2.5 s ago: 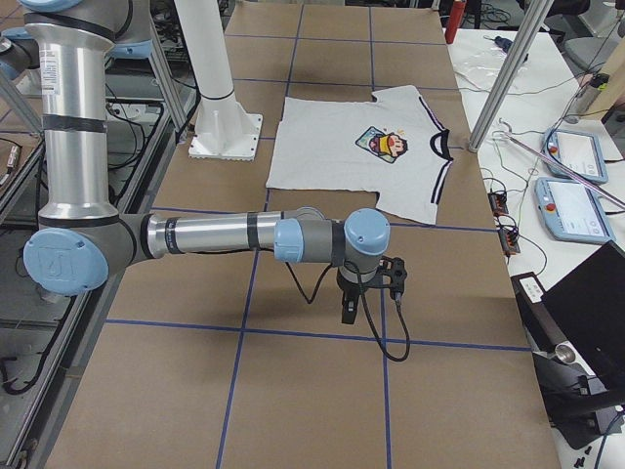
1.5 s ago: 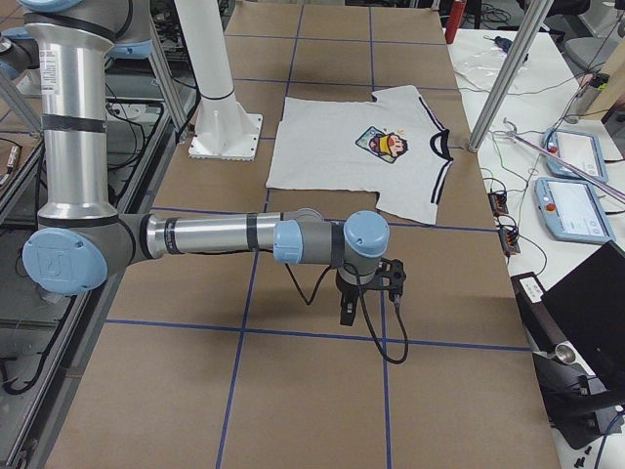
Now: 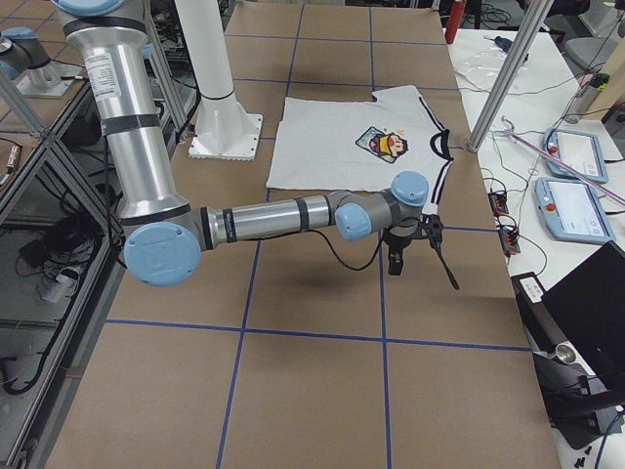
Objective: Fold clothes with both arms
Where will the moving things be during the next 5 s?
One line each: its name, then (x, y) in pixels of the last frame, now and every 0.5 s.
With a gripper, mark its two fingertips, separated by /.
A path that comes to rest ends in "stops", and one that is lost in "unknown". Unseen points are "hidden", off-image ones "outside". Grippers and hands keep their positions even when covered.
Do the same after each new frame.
robot's right gripper: (391, 244)/(392, 271) (421, 219)/(421, 242) (433, 208)/(432, 230) (433, 209)/(432, 229) (431, 212)/(430, 231) (432, 218)/(431, 228) (434, 215)/(434, 215) (425, 182)/(425, 183) (429, 172)/(429, 172) (431, 173)/(431, 173) (431, 160)/(430, 173)

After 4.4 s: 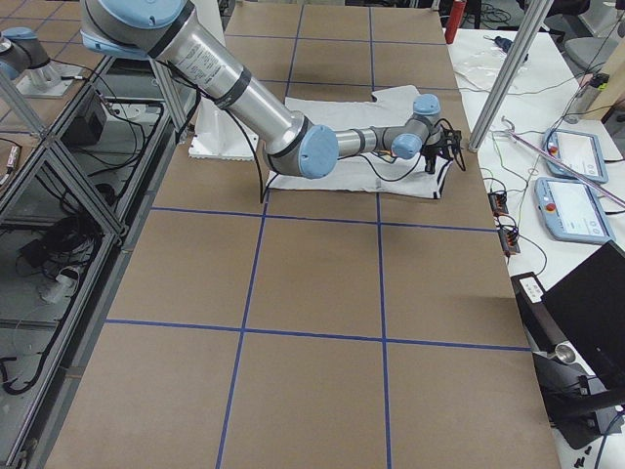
robot's left gripper: outside outside (376, 16)/(373, 23) (393, 43)/(392, 50) (409, 62)/(409, 68) (413, 74)/(413, 79) (411, 83)/(411, 87) (410, 85)/(410, 88) (411, 88)/(411, 88) (417, 88)/(417, 88) (413, 107)/(413, 107)
robot's right gripper: (432, 173)/(432, 173) (431, 165)/(430, 174) (423, 146)/(421, 166) (400, 151)/(395, 173) (383, 159)/(377, 182) (378, 161)/(373, 184) stops

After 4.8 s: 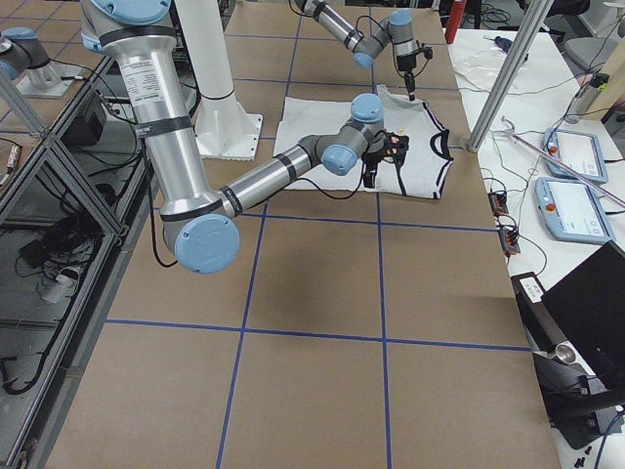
robot's left gripper: (412, 100)/(412, 100) (416, 111)/(416, 111) (417, 111)/(417, 112) (405, 101)/(407, 105) (373, 90)/(373, 92) (357, 88)/(356, 90) (353, 90)/(353, 92) (353, 91)/(352, 93) (353, 92)/(352, 94) (352, 92)/(352, 94) (347, 95)/(347, 97)
robot's right gripper: (377, 163)/(372, 186) (377, 164)/(372, 187) (375, 162)/(370, 185) (365, 156)/(357, 177) (319, 153)/(305, 171) (288, 165)/(272, 179) (280, 174)/(263, 187) (277, 176)/(260, 189) (277, 179)/(261, 190) (275, 183)/(267, 189) (273, 182)/(272, 182)

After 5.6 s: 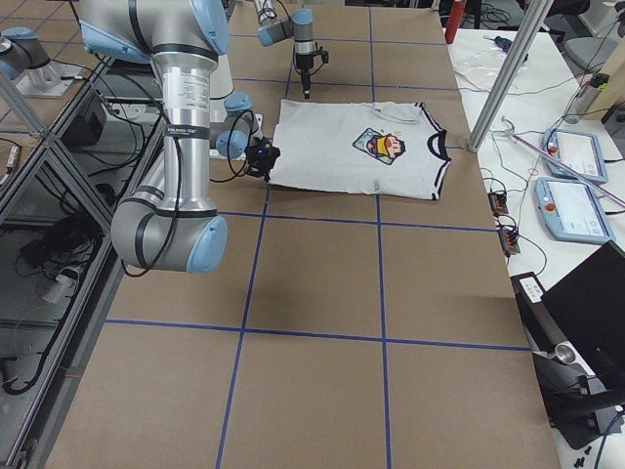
white printed T-shirt: (355, 149) (355, 149) (355, 149) (354, 149) (352, 149) (350, 149) (360, 149) (369, 149) (377, 150) (381, 150) (384, 150)
robot's left gripper: (306, 94)/(307, 100) (284, 96)/(286, 102) (281, 99)/(283, 105) (281, 101)/(282, 106) (281, 104)/(281, 104) (273, 92)/(273, 92) (283, 76)/(283, 76) (338, 80)/(338, 80) (376, 82)/(376, 82) (394, 92)/(394, 92) (402, 97)/(402, 98)
robot's right gripper: (268, 181)/(268, 181) (267, 182)/(267, 182) (267, 182)/(267, 183) (268, 182)/(267, 182) (268, 182)/(268, 182) (263, 179)/(263, 179) (281, 165)/(280, 165) (338, 155)/(337, 156) (379, 165)/(379, 165) (402, 182)/(402, 182) (410, 187)/(410, 187)

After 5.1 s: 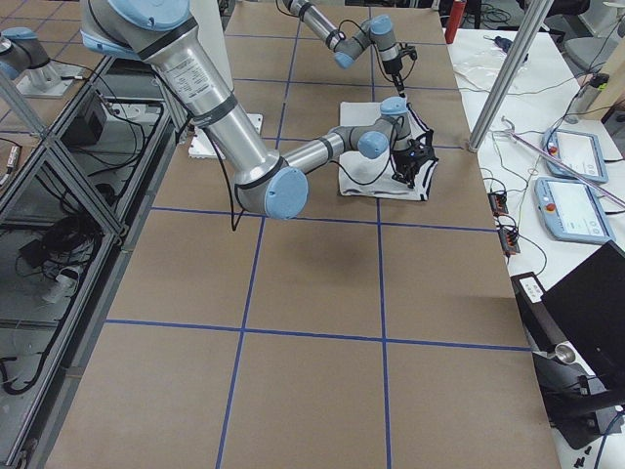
white printed T-shirt: (385, 150) (386, 150) (386, 150) (386, 150) (386, 150) (386, 150) (385, 151) (384, 151) (368, 157) (347, 161) (324, 164)
robot's left gripper: (402, 98)/(402, 98) (404, 97)/(404, 97) (407, 89)/(408, 93) (402, 87)/(403, 91) (399, 87)/(400, 92) (399, 87)/(400, 92) (399, 87)/(400, 92) (399, 87)/(400, 91) (395, 84)/(396, 88) (371, 85)/(373, 87) (333, 94)/(336, 96)
robot's right gripper: (412, 187)/(411, 188) (418, 187)/(417, 188) (425, 172)/(415, 182) (391, 171)/(375, 186) (364, 177)/(348, 191) (357, 184)/(341, 197) (352, 189)/(342, 197) (344, 192)/(344, 192) (322, 184)/(322, 184) (263, 172)/(263, 172) (220, 161)/(219, 162)

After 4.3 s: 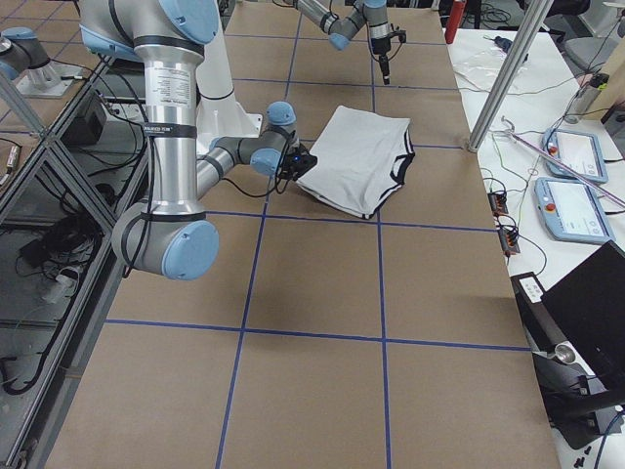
white printed T-shirt: (358, 160) (335, 163) (311, 165) (294, 167) (294, 167) (297, 165) (301, 162) (323, 155) (352, 146) stops
robot's left gripper: (385, 82)/(386, 85) (352, 88)/(355, 90) (319, 99)/(322, 101) (306, 108)/(310, 111) (306, 113)/(310, 117) (310, 115)/(312, 117) (319, 113)/(319, 113) (355, 104)/(355, 104) (398, 106)/(398, 106) (409, 104)/(412, 108) (398, 94)/(401, 97)
robot's right gripper: (293, 179)/(293, 179) (236, 163)/(235, 164) (226, 159)/(219, 164) (278, 155)/(257, 167) (302, 159)/(280, 171) (303, 161)/(281, 173) (304, 161)/(282, 173) (304, 157)/(283, 169) (310, 143)/(289, 156) (316, 136)/(296, 149) (312, 134)/(294, 146)

